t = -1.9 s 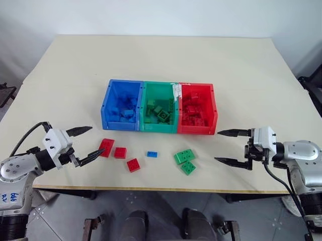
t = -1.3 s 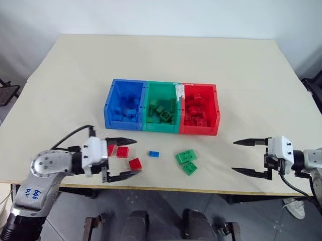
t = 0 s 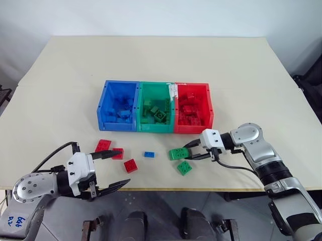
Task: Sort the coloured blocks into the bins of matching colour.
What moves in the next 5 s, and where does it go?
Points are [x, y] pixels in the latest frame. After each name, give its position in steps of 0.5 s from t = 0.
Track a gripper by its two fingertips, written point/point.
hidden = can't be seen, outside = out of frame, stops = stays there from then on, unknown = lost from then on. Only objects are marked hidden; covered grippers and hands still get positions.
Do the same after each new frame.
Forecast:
large green block: [179, 154] [163, 112] [153, 104] [159, 104] [158, 104] [159, 104] [157, 104] [157, 103] [157, 103] [157, 103] [160, 103]
small green block: [184, 168] [183, 168] [181, 168] [184, 168] [183, 168] [184, 167] [164, 113] [150, 115] [147, 118] [148, 118] [151, 118]
small blue block: [149, 155] [147, 155] [145, 155] [148, 155] [148, 155] [148, 155] [146, 155] [147, 156] [146, 155] [145, 151] [136, 127]
left gripper: [122, 153]/[131, 179] [106, 149]/[119, 171] [99, 147]/[113, 168] [125, 142]/[136, 165] [124, 152]/[132, 177] [123, 158]/[130, 185] [99, 146]/[115, 168] [85, 145]/[104, 163] [109, 142]/[120, 164] [137, 137]/[142, 159] [129, 120]/[134, 135]
right gripper: [183, 147]/[184, 158] [170, 109]/[167, 120] [163, 89]/[154, 107] [212, 128]/[210, 154] [187, 148]/[194, 172] [179, 161]/[185, 176] [165, 106]/[159, 120] [162, 91]/[156, 113] [187, 119]/[185, 144] [206, 140]/[205, 166] [211, 130]/[205, 154]

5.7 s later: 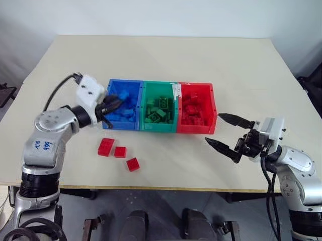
small blue block: [123, 95] [121, 96] [121, 99] [120, 103] [119, 103] hidden [123, 102] stops
square red block: [133, 165] [132, 165] [131, 165] [131, 165] [135, 157] [163, 119] [191, 102] [187, 105] [184, 106] stops
left gripper: [118, 96]/[123, 101] [120, 111]/[126, 122] [124, 132]/[131, 151] [128, 150]/[135, 174] [138, 147]/[144, 165] [167, 113]/[172, 125] [184, 97]/[192, 110] [125, 113]/[139, 133] [92, 133]/[105, 155] [110, 144]/[116, 164] [120, 142]/[121, 155]
right gripper: [218, 114]/[205, 138] [212, 122]/[202, 146] [205, 132]/[200, 157] [201, 140]/[199, 166] [211, 141]/[205, 166] [230, 135]/[216, 156] [239, 136]/[220, 154] [212, 138]/[203, 162] [197, 141]/[196, 167] [200, 145]/[200, 171] [207, 145]/[204, 172]

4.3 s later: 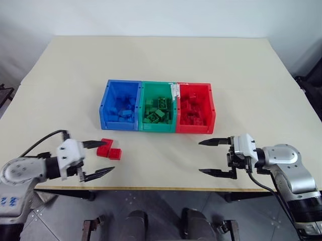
square red block: [115, 154] [114, 153] [133, 137] [183, 108] [193, 111] [194, 114] stops
long red block: [105, 148] [101, 147] [101, 144] [98, 145] hidden [99, 145] [98, 145] [97, 146] [105, 144] [167, 115] [192, 103]
left gripper: [108, 143]/[115, 167] [114, 145]/[116, 161] [133, 131]/[136, 143] [188, 98]/[193, 112] [173, 91]/[179, 114] [85, 130]/[101, 147] [65, 142]/[86, 153] [92, 138]/[110, 145] [100, 142]/[112, 147] [163, 110]/[168, 122] [188, 90]/[193, 111]
right gripper: [198, 144]/[199, 170] [204, 146]/[202, 173] [213, 141]/[206, 166] [236, 134]/[217, 153] [222, 128]/[205, 149] [194, 134]/[191, 161] [190, 136]/[190, 164] [197, 136]/[194, 162] [202, 137]/[197, 162] [236, 133]/[219, 152] [246, 133]/[224, 150]

